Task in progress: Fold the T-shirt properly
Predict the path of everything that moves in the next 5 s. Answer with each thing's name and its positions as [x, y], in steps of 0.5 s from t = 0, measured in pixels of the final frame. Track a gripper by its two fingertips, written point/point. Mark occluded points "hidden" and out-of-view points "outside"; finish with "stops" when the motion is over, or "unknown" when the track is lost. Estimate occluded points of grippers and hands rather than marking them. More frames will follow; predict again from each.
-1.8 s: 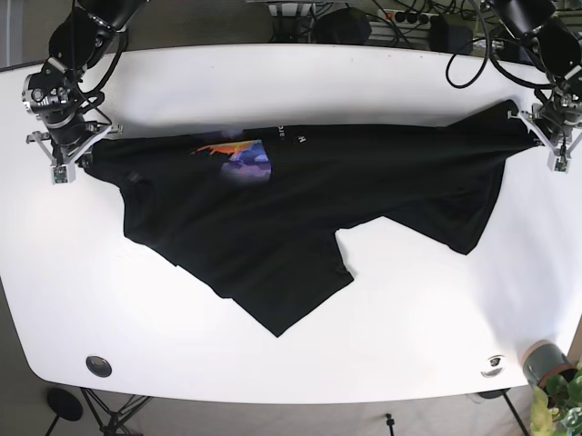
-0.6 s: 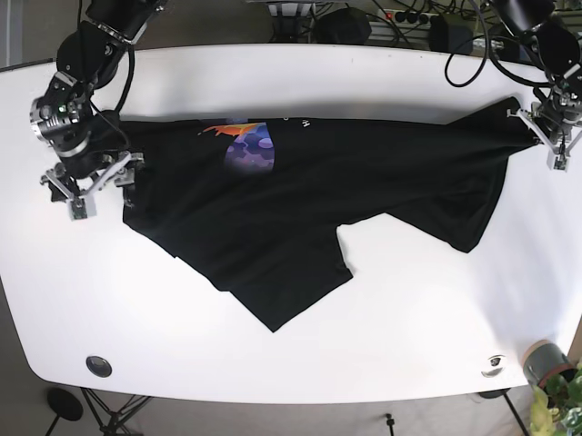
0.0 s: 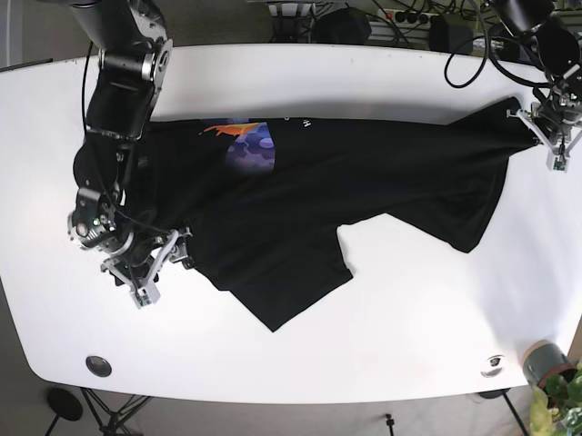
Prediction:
black printed T-shirt: [296, 194] [296, 194] [296, 194] [296, 194] [296, 194] [296, 194] [297, 193] [299, 194] [305, 218] [280, 271] [266, 342]
robot's left gripper: [538, 143]/[537, 143] [538, 143]/[537, 143] [538, 143]/[537, 143] [538, 143]/[537, 143] [538, 143]/[537, 143] [538, 143]/[537, 143] [540, 155]/[539, 155] [533, 199]/[532, 199] [495, 283]/[493, 283] [487, 355]/[485, 355] outside
robot's right gripper: [190, 267]/[156, 278] [205, 287]/[174, 294] [215, 268]/[185, 275] [234, 268]/[204, 275] [242, 267]/[212, 274] [247, 263]/[223, 269] [226, 264]/[224, 265] [181, 265]/[179, 266] [142, 313]/[139, 314] [120, 367]/[118, 368] outside

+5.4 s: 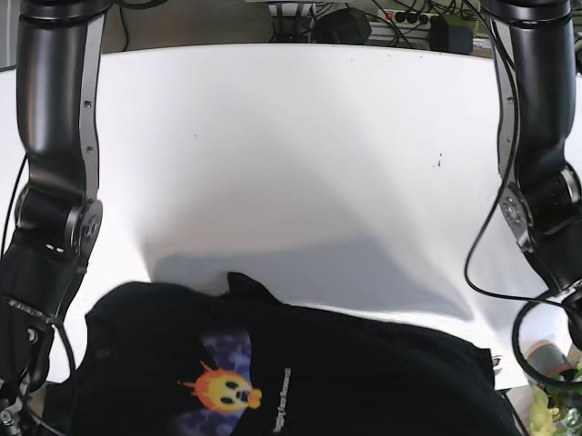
black printed T-shirt: [273, 381] [284, 381] [298, 326] [301, 275] [307, 245] [319, 216] [318, 220] [316, 228] stops
robot's left gripper: outside outside [529, 360]/[527, 359] [512, 247]/[510, 247] [516, 169]/[515, 168] [524, 118]/[522, 117] [533, 166]/[532, 166] [527, 196]/[526, 196] [514, 214]/[512, 214] [519, 228]/[493, 221] [522, 207]/[496, 198]
robot's right gripper: outside outside [86, 349]/[83, 350] [104, 245]/[102, 246] [131, 186]/[129, 187] [148, 138]/[145, 138] [147, 148]/[144, 149] [150, 177]/[147, 177] [154, 198]/[149, 199] [149, 213]/[111, 220] [150, 158]/[114, 161]

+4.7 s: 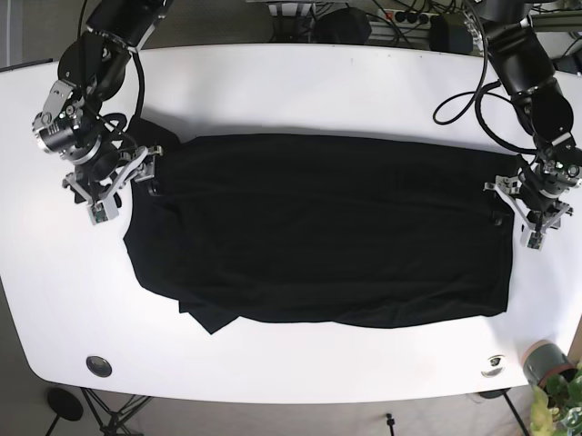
black printed T-shirt: [315, 229] [315, 229] [315, 229] [315, 229] [323, 220] [326, 205] [326, 188] [326, 175] stops
robot's left gripper: [522, 228]/[495, 220] [523, 201]/[496, 192] [515, 190]/[489, 183] [514, 186]/[489, 180] [513, 168]/[512, 168] [540, 143]/[539, 143] [538, 119]/[537, 119] [549, 129]/[533, 125] [553, 170]/[537, 167] [544, 159]/[529, 157] [529, 160]/[513, 156]
robot's right gripper: [160, 187]/[122, 196] [145, 151]/[111, 151] [151, 145]/[120, 143] [163, 146]/[136, 146] [137, 142]/[135, 142] [122, 117]/[120, 117] [122, 86]/[119, 87] [122, 89]/[91, 95] [141, 124]/[109, 133] [153, 131]/[124, 137] [173, 125]/[145, 133]

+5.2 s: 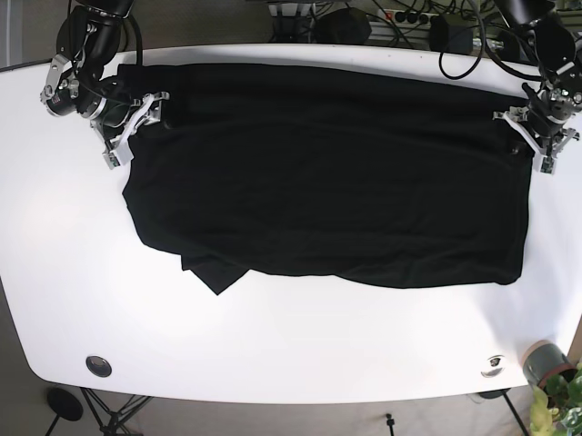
robot's left gripper: [527, 157]/[511, 153] [525, 149]/[510, 146] [523, 147]/[509, 145] [524, 147]/[509, 145] [531, 144]/[517, 143] [554, 169]/[539, 169] [553, 188]/[537, 188] [554, 189]/[538, 188] [554, 189]/[538, 188] [554, 189]/[538, 188] [550, 200]/[534, 199]
robot's right gripper: [178, 125]/[151, 132] [165, 136]/[163, 136] [160, 156]/[158, 156] [155, 162]/[153, 162] [144, 158]/[133, 160] [150, 178]/[122, 185] [160, 239]/[131, 246] [179, 281]/[152, 286] [199, 270]/[172, 272] [214, 272]/[200, 273] [212, 274]/[209, 274]

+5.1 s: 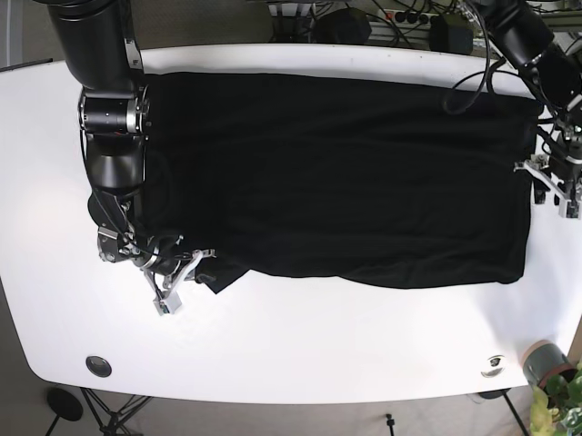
black printed T-shirt: [328, 179] [328, 179] [328, 180] [327, 181] [327, 181] [327, 181] [325, 186] [322, 192] [320, 178] [322, 158] [326, 147]
robot's left gripper: [556, 210]/[540, 209] [549, 256]/[519, 257] [547, 275]/[518, 284] [540, 269]/[514, 281] [531, 254]/[505, 264] [516, 258]/[490, 267] [509, 273]/[509, 273] [518, 278]/[517, 278] [512, 247]/[511, 247] [514, 211]/[513, 211] [529, 201]/[528, 201]
robot's right gripper: [211, 277]/[209, 277] [211, 286]/[209, 286] [204, 292]/[202, 293] [205, 289]/[203, 289] [205, 289]/[203, 290] [205, 289]/[203, 290] [199, 298]/[197, 298] [171, 314]/[169, 315] [166, 274]/[163, 275] [176, 210]/[173, 212] [175, 172]/[172, 173]

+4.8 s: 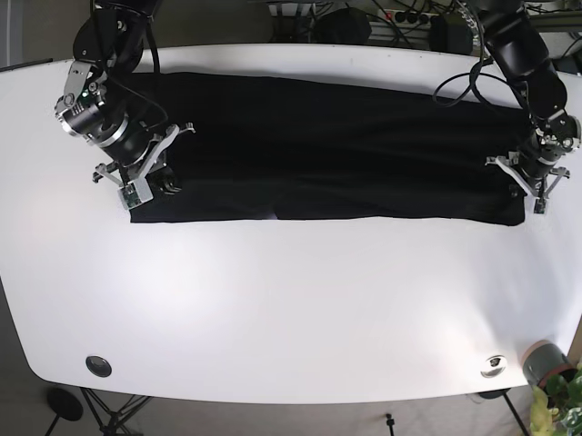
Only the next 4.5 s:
black printed T-shirt: [323, 152] [330, 139] [331, 133] [327, 125] [327, 125] [335, 140] [326, 162] stops
robot's left gripper: [513, 199]/[512, 199] [532, 180]/[531, 180] [529, 153]/[529, 153] [541, 161]/[519, 157] [521, 153]/[499, 147] [516, 157]/[495, 153] [493, 193]/[473, 188] [535, 223]/[510, 220] [535, 232]/[505, 234] [520, 221]/[492, 224]
robot's right gripper: [176, 186]/[173, 187] [180, 149]/[177, 150] [183, 134]/[181, 135] [197, 128]/[163, 140] [213, 142]/[189, 152] [216, 146]/[194, 153] [206, 178]/[185, 184] stops

